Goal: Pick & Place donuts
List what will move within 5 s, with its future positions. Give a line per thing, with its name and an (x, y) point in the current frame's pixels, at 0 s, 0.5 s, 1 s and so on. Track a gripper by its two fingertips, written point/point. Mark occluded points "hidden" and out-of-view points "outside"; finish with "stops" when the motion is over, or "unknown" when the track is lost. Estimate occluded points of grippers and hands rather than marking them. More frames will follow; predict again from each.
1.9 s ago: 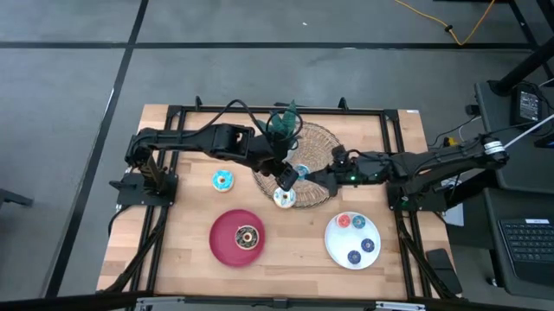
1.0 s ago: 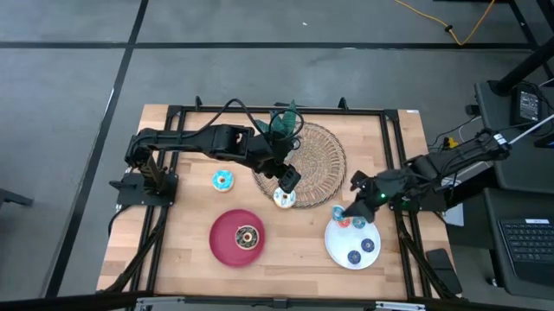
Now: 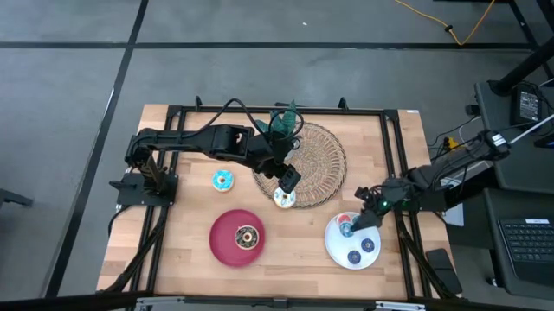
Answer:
small blue donut: (347, 229) (350, 233) (347, 238) (343, 245) (344, 242) stops
robot's right gripper: (351, 231)/(351, 230) (354, 234)/(354, 233) (349, 240)/(349, 239) (346, 246)/(346, 246) (346, 248)/(349, 245) (351, 245)/(353, 243) (357, 239)/(360, 236) (355, 196)/(357, 192) (372, 164)/(372, 160) (382, 147)/(383, 143) (375, 143)/(377, 142)

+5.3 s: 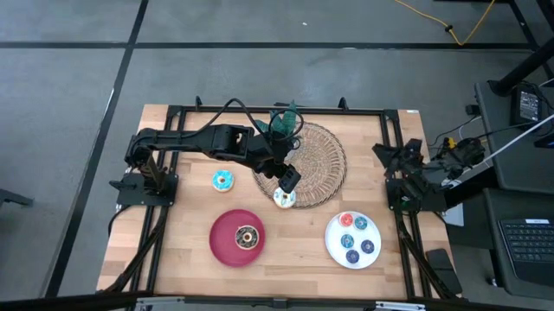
robot's left gripper: (293, 172)/(299, 178) (293, 172)/(299, 178) (293, 172)/(299, 178) (293, 172)/(299, 178) (293, 172)/(299, 178) (293, 172)/(299, 178) (293, 172)/(299, 178) (293, 172)/(299, 178) (288, 178)/(294, 185) (244, 171)/(256, 177) (238, 170)/(251, 175)
robot's right gripper: (373, 147)/(375, 144) (363, 165)/(365, 160) (352, 188)/(352, 181) (351, 185)/(352, 178) (350, 173)/(352, 167) (352, 160)/(355, 154) stops

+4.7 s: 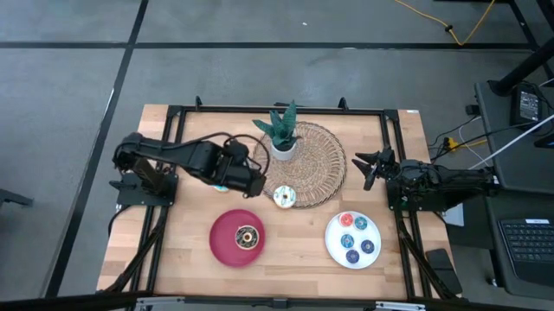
large blue sprinkled donut: (222, 181) (222, 181) (222, 181) (222, 181) (223, 181) (223, 181) (224, 182) (225, 185) (228, 191) (224, 215) (225, 237)
robot's left gripper: (238, 172)/(251, 177) (235, 173)/(247, 181) (219, 174)/(229, 184) (218, 180)/(226, 189) (210, 176)/(219, 183) (212, 180)/(220, 186) (217, 186)/(223, 191) (223, 189)/(224, 190) (225, 194)/(225, 195) (218, 220)/(219, 221) (219, 243)/(220, 244)

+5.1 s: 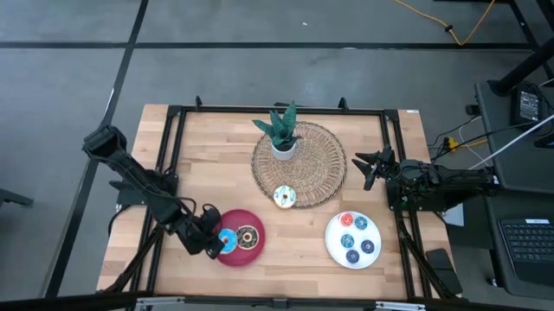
robot's left gripper: (220, 246)/(220, 246) (220, 254)/(221, 255) (218, 252)/(223, 258) (220, 247)/(227, 254) (215, 243)/(223, 250) (214, 246)/(221, 253) (216, 231)/(224, 237) (226, 213)/(234, 218) (239, 219)/(246, 225) (245, 226)/(252, 234) (249, 235)/(255, 244)

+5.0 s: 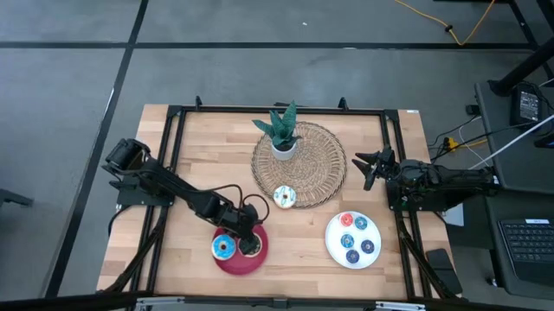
chocolate sprinkled donut: (250, 244) (247, 251) (247, 251) (248, 251) (248, 251) (247, 251) (247, 249) (248, 249) (243, 257) stops
robot's left gripper: (249, 235)/(255, 244) (247, 240)/(252, 250) (246, 239)/(252, 249) (242, 234)/(247, 244) (244, 236)/(249, 247) (242, 238)/(248, 249) (244, 240)/(246, 246) (248, 241)/(249, 243) (240, 249)/(241, 252) stops

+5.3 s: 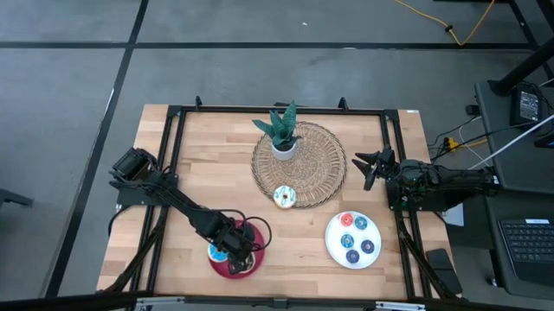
robot's left gripper: (241, 250)/(243, 257) (241, 245)/(244, 259) (243, 233)/(247, 247) (241, 217)/(245, 230) (261, 188)/(265, 202) (275, 176)/(285, 187) (280, 184)/(292, 191) (274, 186)/(287, 193) (278, 189)/(288, 196) (280, 192)/(285, 195) (281, 193)/(282, 193)

